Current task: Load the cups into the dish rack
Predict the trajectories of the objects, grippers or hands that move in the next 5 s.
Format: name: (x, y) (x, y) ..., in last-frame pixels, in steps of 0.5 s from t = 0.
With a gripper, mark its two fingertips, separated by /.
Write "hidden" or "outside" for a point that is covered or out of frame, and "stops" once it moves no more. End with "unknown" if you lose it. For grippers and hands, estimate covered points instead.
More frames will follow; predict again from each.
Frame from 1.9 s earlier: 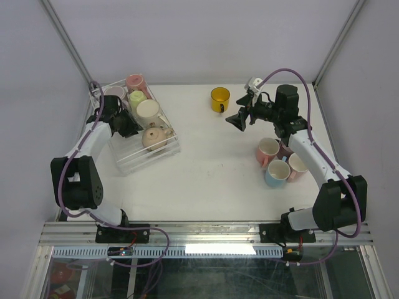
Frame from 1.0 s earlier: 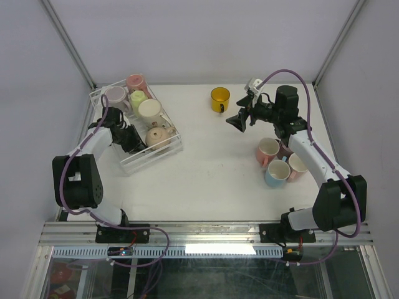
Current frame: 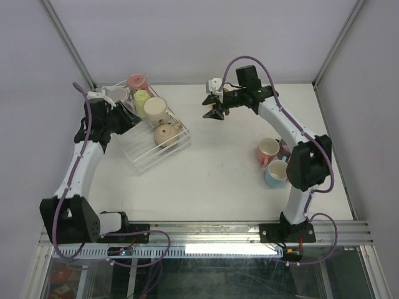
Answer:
round beige mug: (166, 135) (166, 135) (166, 135) (164, 137) (153, 139) (141, 140) (139, 139) (142, 141) (143, 141) stops
robot's left gripper: (136, 123)/(140, 120) (126, 131)/(135, 126) (125, 131)/(134, 126) (125, 131)/(134, 127) (125, 133)/(134, 129) (116, 133)/(126, 128) (118, 138)/(123, 135) (124, 138)/(126, 137) (129, 143)/(129, 143) (131, 140)/(131, 140) (133, 134)/(134, 134)
robot's right gripper: (203, 117)/(202, 106) (177, 127)/(175, 121) (179, 131)/(176, 125) (175, 132)/(172, 127) (170, 134)/(169, 131) (152, 139)/(152, 136) (155, 141)/(158, 131) (153, 143)/(155, 132) (157, 128)/(158, 128) (160, 138)/(160, 138) (157, 140)/(157, 140)

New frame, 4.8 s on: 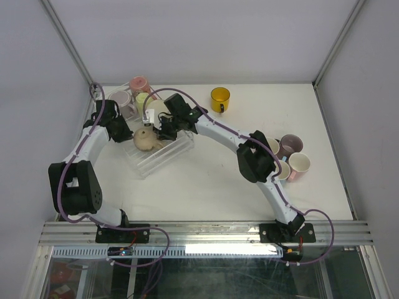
round beige mug: (146, 139) (145, 139) (146, 140) (151, 141) (156, 141) (160, 142) (161, 143) (161, 143) (166, 141) (170, 138) (174, 136)
robot's left gripper: (132, 137)/(133, 137) (136, 128)/(138, 127) (138, 123)/(142, 121) (129, 127)/(129, 127) (140, 137)/(141, 137) (155, 129)/(156, 129) (152, 119)/(156, 118) (146, 141)/(147, 141) (153, 152)/(154, 151) (162, 138)/(163, 138) (162, 136)/(164, 135)
robot's right gripper: (158, 140)/(158, 140) (146, 143)/(146, 143) (144, 145)/(144, 142) (160, 117)/(160, 114) (173, 120)/(173, 117) (175, 122)/(175, 119) (181, 120)/(181, 117) (185, 121)/(185, 118) (187, 121)/(187, 117) (188, 121)/(188, 118) (191, 119)/(192, 116)

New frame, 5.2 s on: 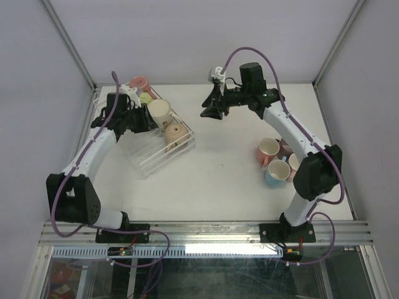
salmon pink mug: (267, 152) (267, 152) (267, 152) (267, 152) (267, 152) (255, 120) (244, 84) (242, 57) (239, 54) (233, 58) (195, 60)
robot's left gripper: (152, 127)/(157, 126) (131, 93)/(151, 90) (143, 95)/(157, 90) (146, 96)/(158, 88) (149, 100)/(158, 92) (160, 99)/(164, 90) (182, 88)/(182, 79) (220, 74)/(214, 63) (241, 69)/(237, 62) (242, 68)/(241, 66) (199, 73)/(199, 72)
robot's right gripper: (201, 115)/(202, 106) (235, 123)/(242, 105) (268, 136)/(280, 123) (268, 140)/(275, 132) (268, 139)/(269, 137) (261, 129)/(261, 129) (258, 75)/(258, 75) (260, 41)/(260, 40) (254, 42)/(254, 42) (255, 43)/(257, 41) (245, 68)/(255, 48)

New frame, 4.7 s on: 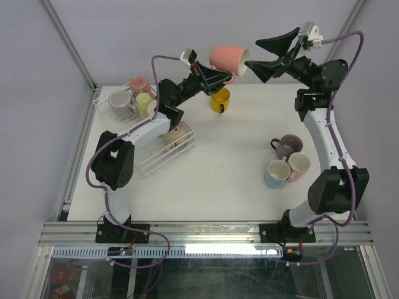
salmon pink mug: (229, 61) (164, 59) (140, 85) (132, 88) (129, 94) (127, 102) (127, 110) (128, 119) hidden (133, 118) (132, 117)
robot's left gripper: (231, 73)/(231, 72) (174, 72)/(174, 71) (149, 97)/(150, 96) (138, 101)/(140, 101) (135, 107)/(136, 106) (134, 113)/(136, 112) (132, 124)/(133, 123) (130, 130)/(131, 129) (130, 127)/(132, 126) (136, 125)/(139, 122) (137, 124)/(144, 118)
robot's right gripper: (246, 60)/(257, 41) (244, 75)/(254, 56) (241, 93)/(250, 79) (236, 104)/(245, 90) (230, 108)/(238, 92) (231, 109)/(239, 92) (230, 110)/(239, 94) (230, 112)/(239, 96) stops

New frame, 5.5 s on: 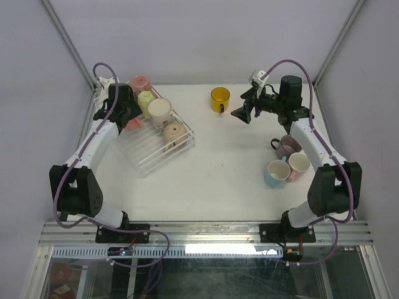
robot's left gripper: (128, 114)/(136, 109) (114, 119)/(114, 118) (127, 122)/(128, 122) (137, 120)/(138, 119) (141, 121)/(144, 120) (130, 117)/(137, 113) (104, 101)/(123, 90) (112, 94)/(126, 83) (120, 96)/(129, 85) (122, 98)/(130, 86) (123, 98)/(130, 86)
robot's right gripper: (231, 112)/(240, 97) (231, 112)/(240, 97) (231, 112)/(240, 97) (231, 112)/(240, 97) (231, 113)/(240, 98) (231, 113)/(240, 98) (231, 106)/(240, 93) (258, 116)/(272, 106) (284, 130)/(301, 125) (291, 136)/(307, 134) (291, 142)/(305, 140)

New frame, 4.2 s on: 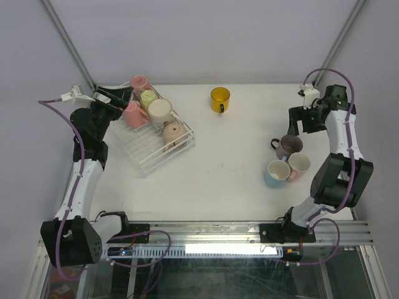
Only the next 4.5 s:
mauve mug with black handle: (289, 146) (289, 146) (289, 146) (287, 141) (282, 127) (277, 111) (266, 89) (260, 77) (250, 74) (240, 72)
robot's left gripper: (122, 99)/(131, 87) (122, 98)/(130, 86) (123, 98)/(130, 86) (127, 98)/(132, 86) (132, 98)/(135, 86) (138, 98)/(139, 87) (152, 95)/(153, 85) (176, 83)/(176, 73) (198, 80)/(198, 72) (215, 87)/(214, 81)
robot's right gripper: (289, 134)/(307, 130) (291, 139)/(306, 137) (293, 143)/(305, 142) (296, 144)/(297, 144) (292, 134)/(293, 134) (283, 111)/(284, 111) (273, 87)/(274, 86) (268, 69)/(269, 69) (261, 57)/(262, 56) (246, 55)/(247, 54)

